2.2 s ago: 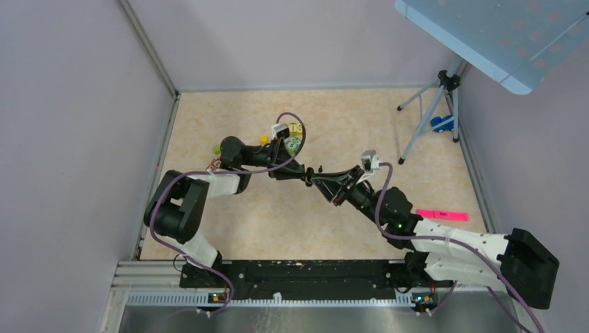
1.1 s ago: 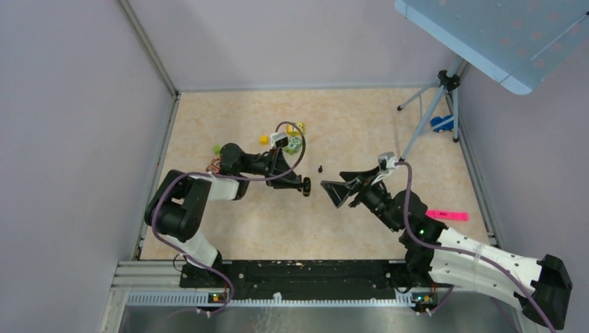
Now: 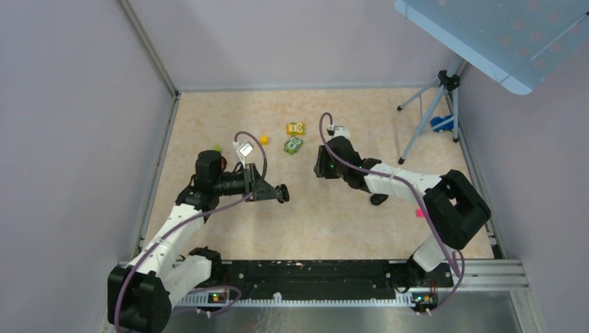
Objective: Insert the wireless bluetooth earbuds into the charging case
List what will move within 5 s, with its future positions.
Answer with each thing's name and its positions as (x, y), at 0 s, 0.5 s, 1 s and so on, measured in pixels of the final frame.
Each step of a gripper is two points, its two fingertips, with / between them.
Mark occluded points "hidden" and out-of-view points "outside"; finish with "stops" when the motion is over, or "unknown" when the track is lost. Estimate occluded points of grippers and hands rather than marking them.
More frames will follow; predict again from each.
black charging case: (283, 193) (280, 198) (280, 200) (280, 200) (283, 201) (286, 199) (287, 198) (295, 210) (301, 216) stops
robot's left gripper: (280, 195)/(282, 194) (278, 200)/(280, 200) (278, 200)/(280, 200) (278, 202)/(280, 202) (280, 203)/(281, 203) (283, 201)/(284, 201) (284, 199)/(284, 200) (287, 204)/(287, 205) (299, 218)/(298, 219) stops
robot's right gripper: (316, 169)/(324, 169) (314, 169)/(323, 168) (316, 171)/(324, 170) (316, 169)/(320, 169) (326, 181)/(328, 181) (330, 207)/(332, 206) (328, 214)/(341, 209) (336, 215)/(350, 209) (333, 205)/(348, 202) (333, 210)/(342, 210) (325, 211)/(333, 212)

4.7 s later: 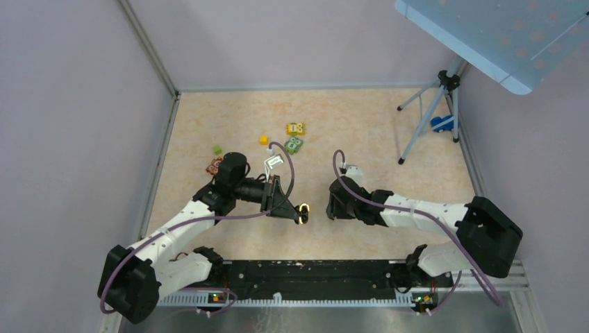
black charging case: (302, 213) (302, 213) (302, 213) (302, 213) (304, 212) (308, 205) (310, 199) (312, 195) stops
black earbud: (330, 216) hidden hidden hidden (323, 193) (318, 181) (316, 181) (316, 182) (313, 181) stops
robot's left gripper: (299, 215)/(299, 216) (299, 214)/(300, 215) (299, 214)/(300, 215) (299, 214)/(300, 215) (300, 212)/(301, 213) (304, 205)/(305, 205) (307, 200)/(307, 200) (308, 195)/(308, 194) stops
robot's right gripper: (328, 210)/(337, 210) (323, 211)/(332, 212) (325, 213)/(331, 213) (326, 211)/(329, 211) (324, 193)/(326, 193) (320, 178)/(321, 178) (317, 179)/(318, 179) (318, 181)/(319, 180) (315, 178)/(316, 178) stops

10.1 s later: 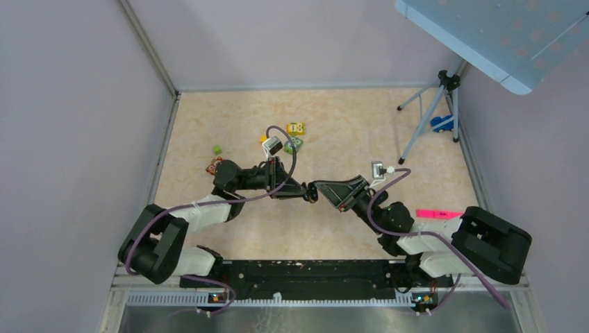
black charging case: (311, 192) (311, 191) (312, 193) (311, 194) (311, 194) (311, 194) (311, 194) (311, 194) (313, 190) (317, 183) (328, 183)
robot's left gripper: (307, 192)/(306, 190) (307, 192)/(306, 190) (308, 195)/(307, 193) (307, 195)/(307, 194) (307, 195)/(307, 194) (307, 195)/(307, 194) (307, 195)/(307, 194) (307, 195)/(307, 193) (308, 195)/(307, 193) (314, 183)/(314, 182) (332, 178)/(333, 177)
robot's right gripper: (316, 182)/(316, 181) (318, 183)/(320, 179) (322, 184)/(326, 177) (307, 188)/(313, 181) (314, 188)/(318, 180) (313, 190)/(318, 182) (313, 192)/(317, 185) (312, 196)/(316, 189) (322, 193)/(325, 186) (346, 191)/(358, 193) (371, 192)/(386, 197)

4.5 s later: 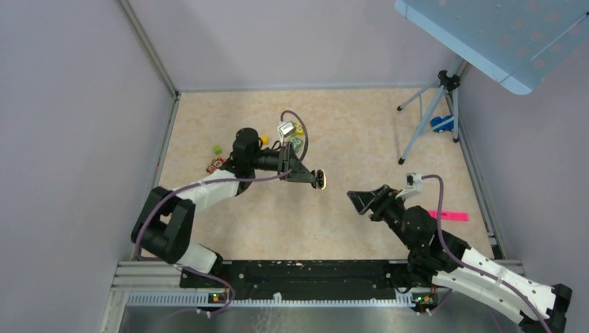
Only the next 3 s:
black charging case: (318, 179) (329, 183) (337, 188) (336, 191) stops
robot's left gripper: (315, 179)/(315, 178) (333, 180)/(334, 178) (335, 187)/(336, 186) (331, 193)/(333, 192) (329, 194)/(335, 189) (307, 184)/(321, 184) (250, 175)/(274, 175)
robot's right gripper: (349, 191)/(362, 194) (371, 192)/(386, 197) (371, 192)/(386, 198) (368, 192)/(384, 197) (363, 195)/(380, 199) (347, 193)/(373, 196) (340, 195)/(366, 195)

